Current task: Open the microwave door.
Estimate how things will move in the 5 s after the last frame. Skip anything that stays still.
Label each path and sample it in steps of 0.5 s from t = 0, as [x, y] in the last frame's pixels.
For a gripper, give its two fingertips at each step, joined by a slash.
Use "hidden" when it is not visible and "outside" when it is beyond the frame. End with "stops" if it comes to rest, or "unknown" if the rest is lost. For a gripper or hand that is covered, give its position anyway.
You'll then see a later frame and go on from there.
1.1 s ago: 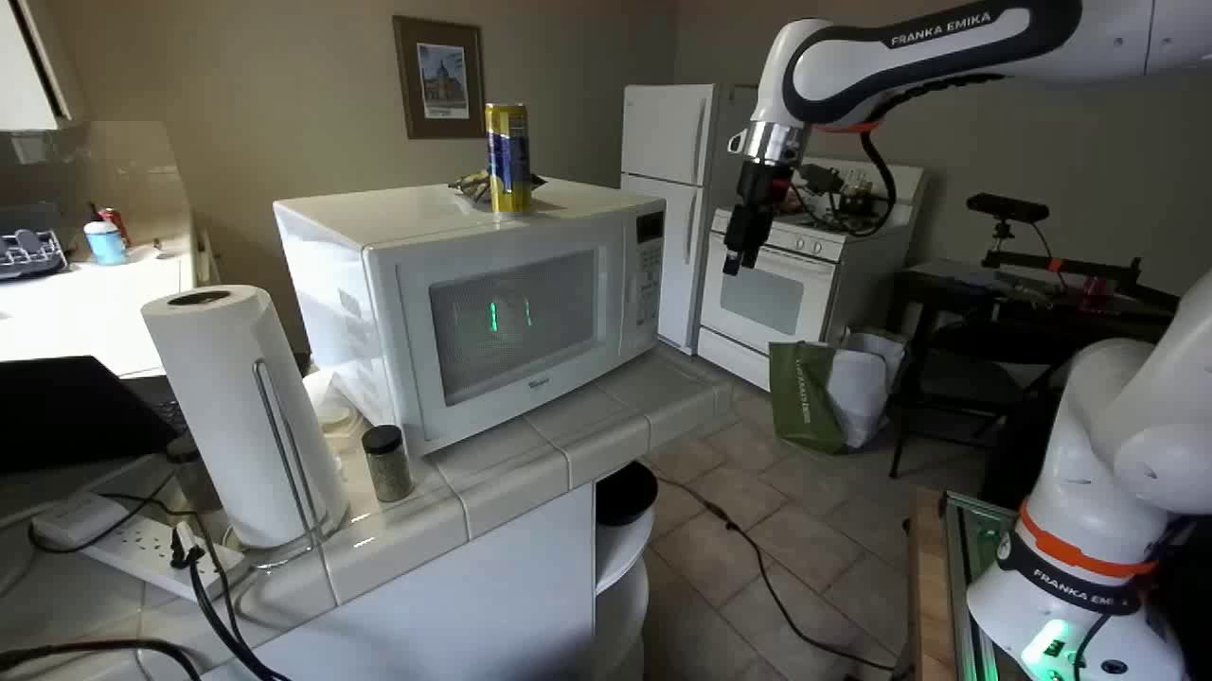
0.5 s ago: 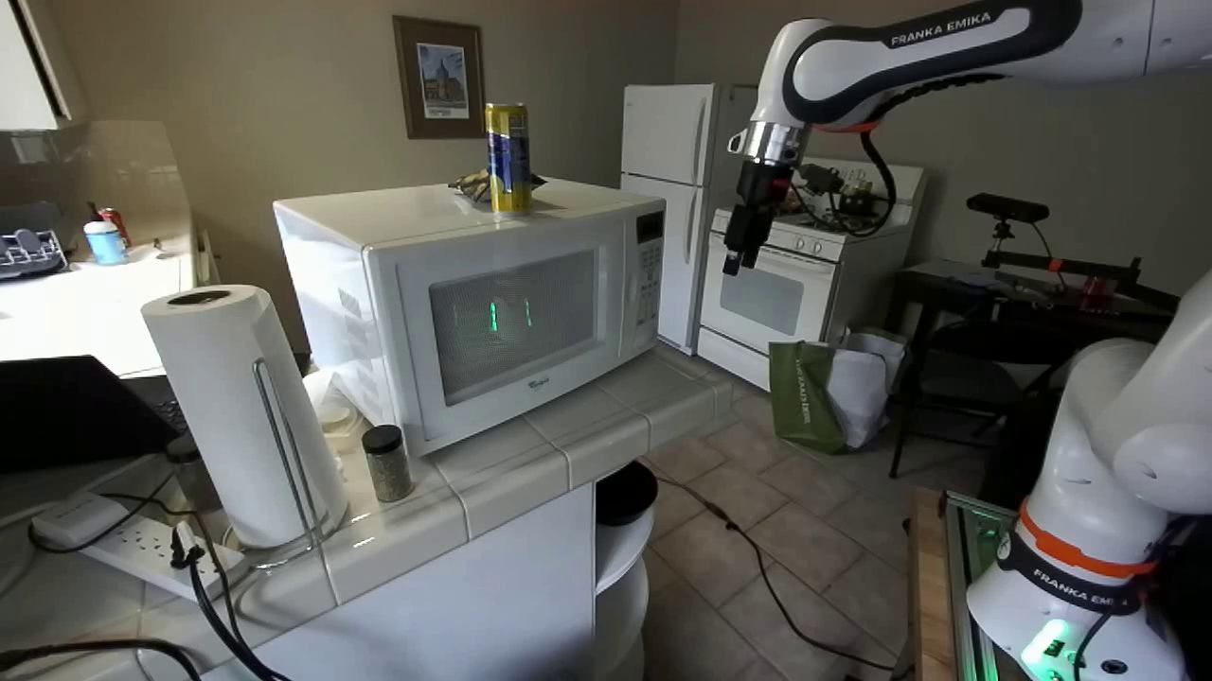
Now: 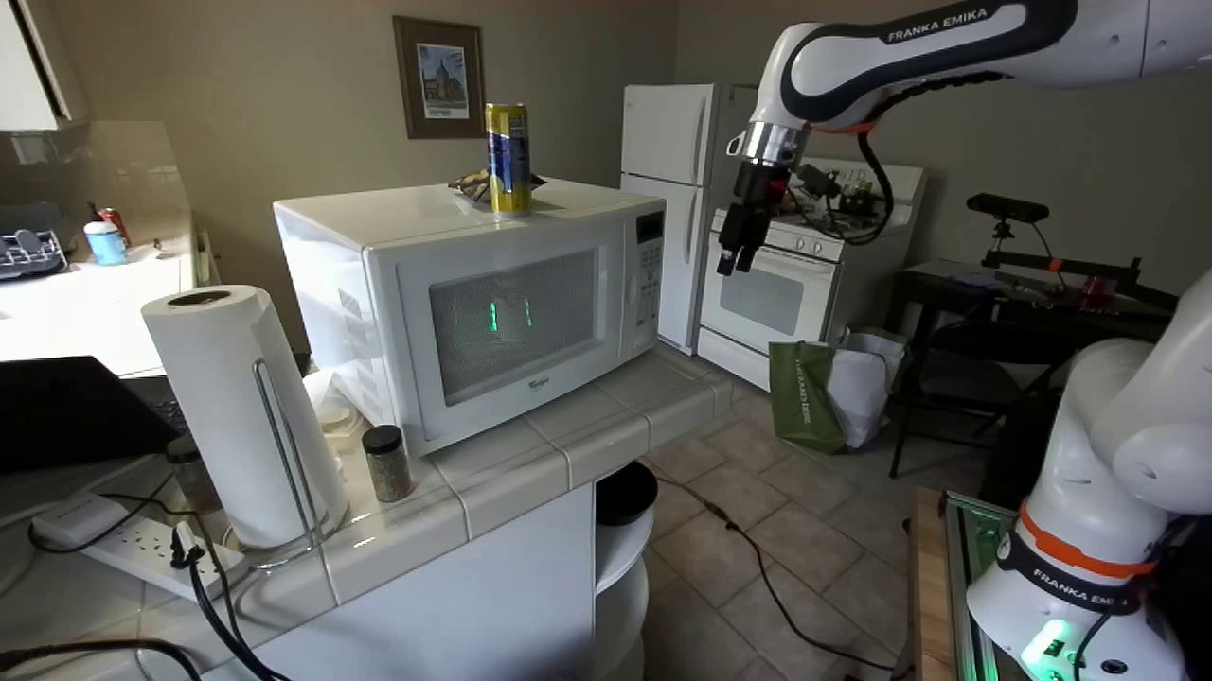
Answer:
gripper: [741, 272]/[725, 276] [730, 322]/[717, 313] [700, 354]/[696, 344] [683, 348]/[682, 345] [682, 345]/[682, 345] [674, 345]/[674, 345] [655, 347]/[655, 346] [645, 344]/[645, 344] stops

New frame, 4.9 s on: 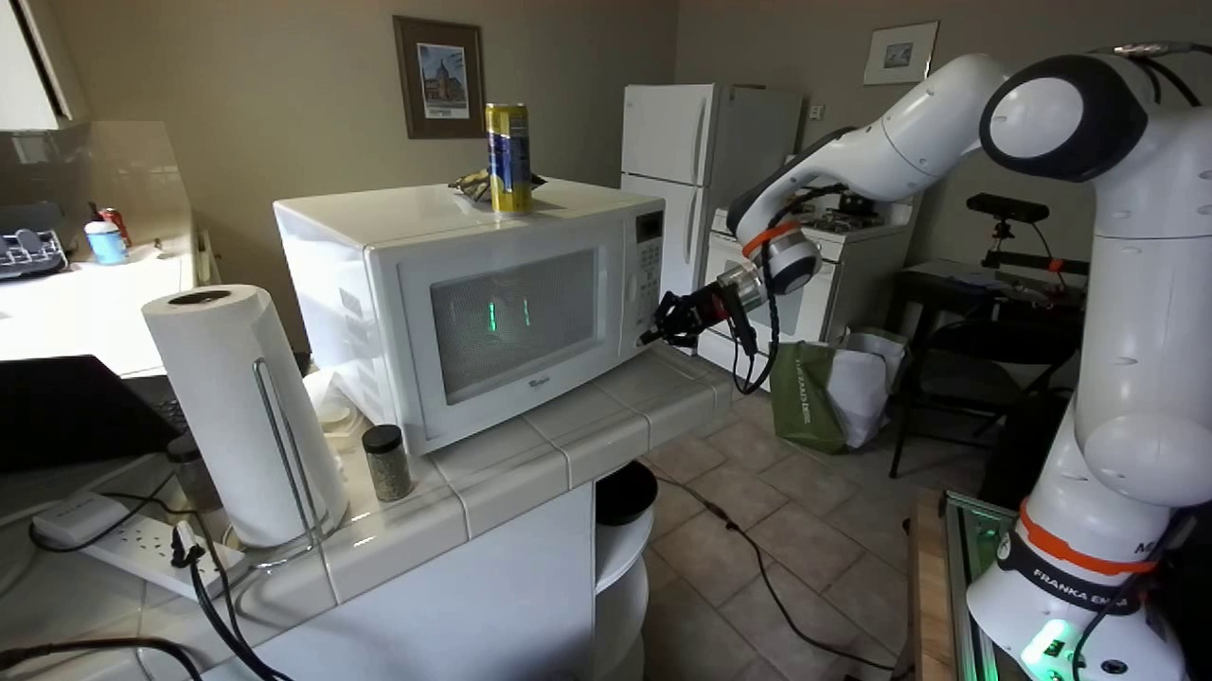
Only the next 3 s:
white microwave door: [509, 323] [536, 332] [562, 350] [575, 384] [559, 426] [524, 460] [517, 463]
gripper: [642, 344]/[642, 343] [639, 342]/[639, 341] [646, 346]/[646, 346] [679, 352]/[676, 348] [714, 349]/[711, 339] [723, 312]/[731, 300] [735, 289]/[749, 275]

